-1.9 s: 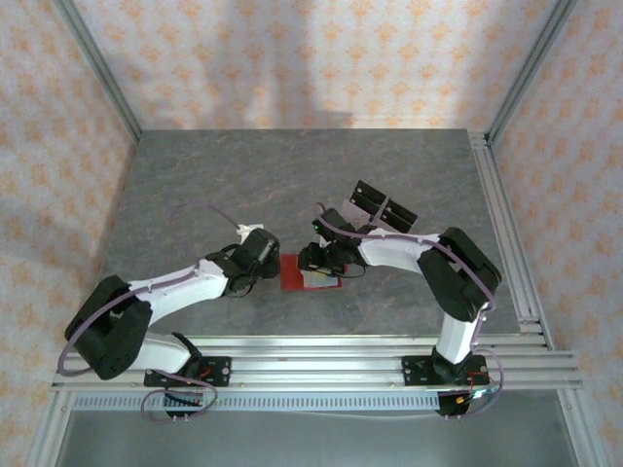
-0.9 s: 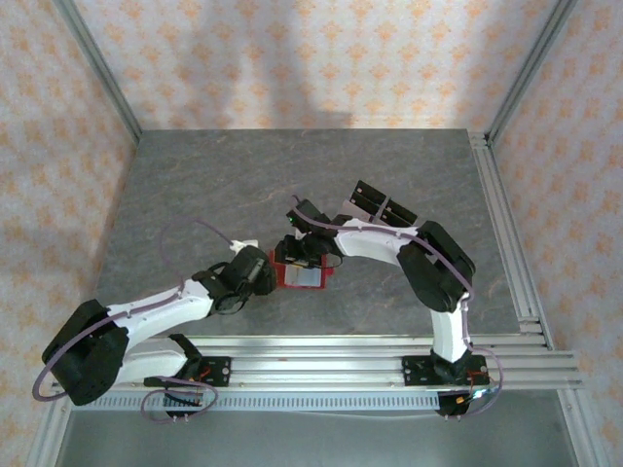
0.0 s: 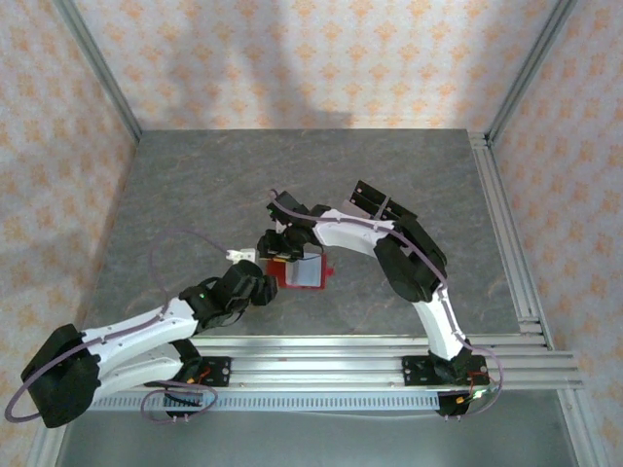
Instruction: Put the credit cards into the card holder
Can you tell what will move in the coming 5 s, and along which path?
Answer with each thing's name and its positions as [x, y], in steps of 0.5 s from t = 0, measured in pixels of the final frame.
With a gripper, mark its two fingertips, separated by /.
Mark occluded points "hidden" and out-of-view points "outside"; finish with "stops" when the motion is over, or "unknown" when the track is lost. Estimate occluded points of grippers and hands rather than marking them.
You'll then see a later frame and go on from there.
red card holder: [296, 270] [296, 270] [296, 270] [296, 270] [296, 270] [296, 270] [293, 270] [288, 272] [282, 273] stops
robot's left gripper: [255, 281]/[272, 281] [244, 286]/[261, 285] [240, 290]/[258, 288] [242, 284]/[260, 283] [241, 284]/[260, 282] [240, 280]/[259, 278] [240, 280]/[259, 278] [241, 280]/[260, 279] [244, 279]/[262, 278] [251, 287]/[271, 288] [249, 281]/[270, 282]
robot's right gripper: [262, 257]/[274, 259] [240, 241]/[252, 244] [296, 250]/[312, 253] [306, 262]/[321, 264] [302, 259]/[317, 261] [301, 264]/[317, 266] [291, 264]/[306, 267] [279, 261]/[294, 264] [272, 261]/[286, 264] stops

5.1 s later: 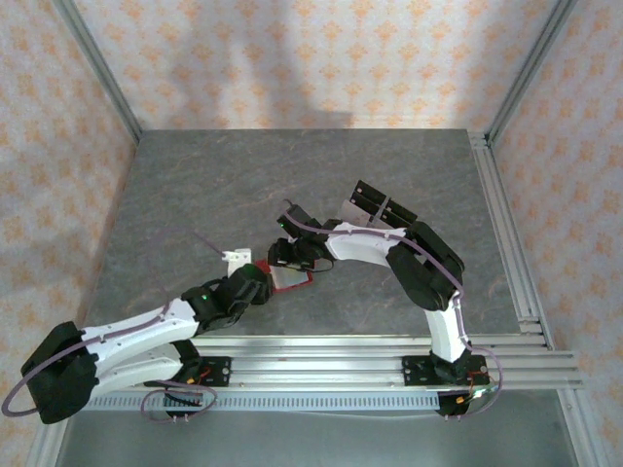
robot's left gripper: [245, 279]/[266, 278] [233, 284]/[255, 281] [225, 284]/[246, 279] [226, 288]/[247, 284] [227, 287]/[248, 283] [228, 286]/[249, 283] [233, 280]/[254, 276] [221, 277]/[241, 270] [232, 277]/[254, 272] [245, 268]/[266, 265] [245, 260]/[266, 257]
robot's right gripper: [272, 263]/[286, 265] [282, 260]/[297, 261] [282, 254]/[298, 253] [283, 261]/[298, 260] [277, 263]/[292, 262] [273, 257]/[287, 257] [266, 258]/[281, 258] [260, 264]/[273, 266] [272, 240]/[286, 243] [343, 229]/[358, 228] [345, 227]/[355, 224]

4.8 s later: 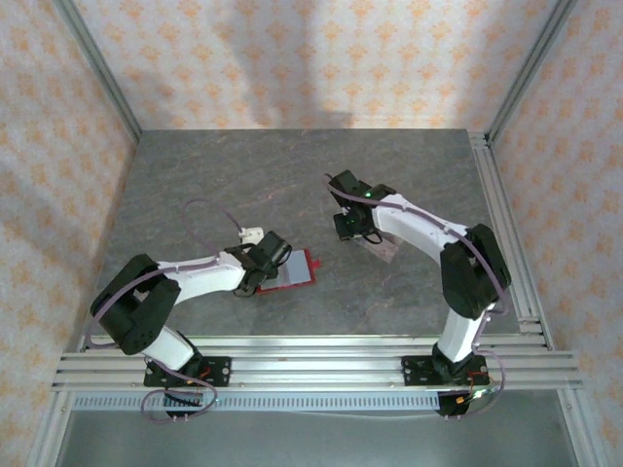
pale pink credit card: hidden hidden hidden hidden hidden [314, 229] [293, 243] [287, 255] [294, 258] [297, 257] [299, 255]
robot's left gripper: [245, 264]/[266, 262] [246, 258]/[267, 255] [247, 256]/[268, 253] [249, 255]/[270, 252] [251, 251]/[272, 248] [248, 257]/[269, 255] [245, 271]/[266, 269] [240, 274]/[261, 272] [240, 267]/[261, 265] [241, 258]/[262, 257] [236, 265]/[257, 264]
robot's right gripper: [347, 231]/[358, 228] [344, 225]/[351, 222] [347, 226]/[350, 224] [349, 226]/[351, 225] [346, 212]/[346, 212] [325, 220]/[325, 220] [295, 247]/[295, 247] [292, 257]/[292, 257] [300, 260]/[300, 260] [306, 260]/[306, 260] [307, 257]/[307, 257]

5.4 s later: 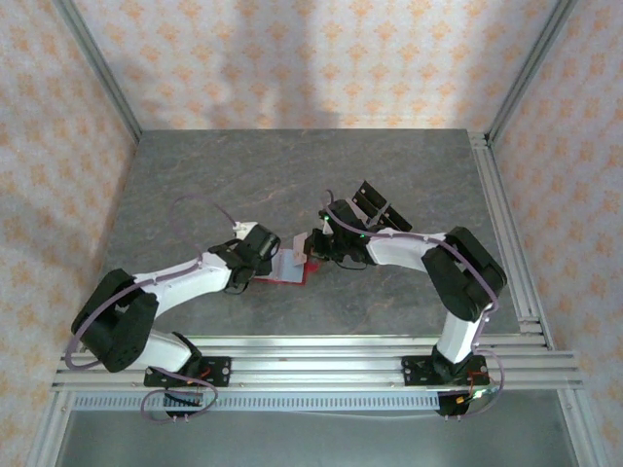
pale pink credit card: [301, 249] [286, 249] [286, 255] [284, 257] [284, 260] [285, 264] [284, 266] [282, 267] stops
robot's left gripper: [240, 259]/[262, 258] [240, 262]/[261, 262] [241, 263]/[261, 262] [241, 263]/[261, 262] [241, 263]/[261, 262] [241, 263]/[261, 262] [240, 263]/[260, 262] [222, 259]/[243, 256] [225, 266]/[244, 262] stops
robot's right gripper: [305, 250]/[305, 250] [292, 251]/[292, 251] [291, 255]/[291, 255] [290, 260]/[290, 260] [292, 264]/[292, 264] [290, 267]/[290, 267] [287, 267]/[287, 267] stops

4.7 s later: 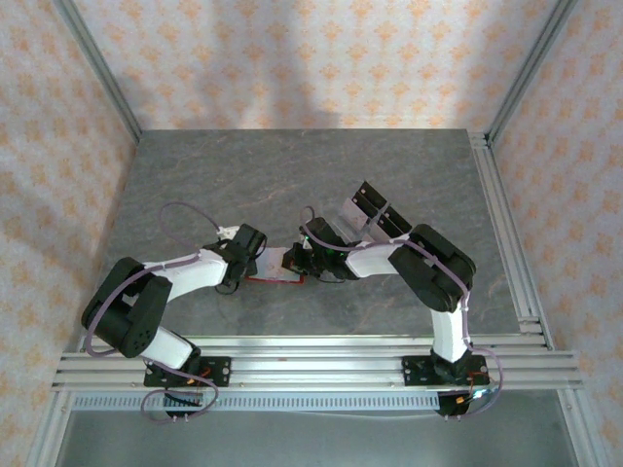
robot's right gripper: [283, 265]/[283, 265] [283, 267]/[283, 267] [275, 265]/[282, 268] [286, 264]/[296, 266] [293, 257]/[293, 257] [293, 266]/[293, 266] [286, 266]/[286, 266] [280, 266]/[280, 266] [286, 266]/[286, 266] [284, 267]/[284, 267] [279, 265]/[279, 265]

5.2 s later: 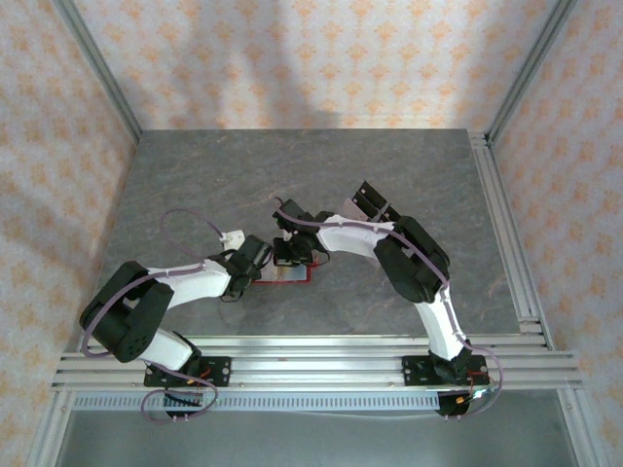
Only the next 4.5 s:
robot's right gripper: [278, 264]/[278, 264] [279, 253]/[289, 254] [298, 262]/[310, 263] [301, 268]/[313, 269] [294, 254]/[309, 252] [298, 254]/[313, 250] [295, 247]/[310, 244] [290, 245]/[306, 242] [293, 251]/[308, 247] [289, 253]/[303, 251]

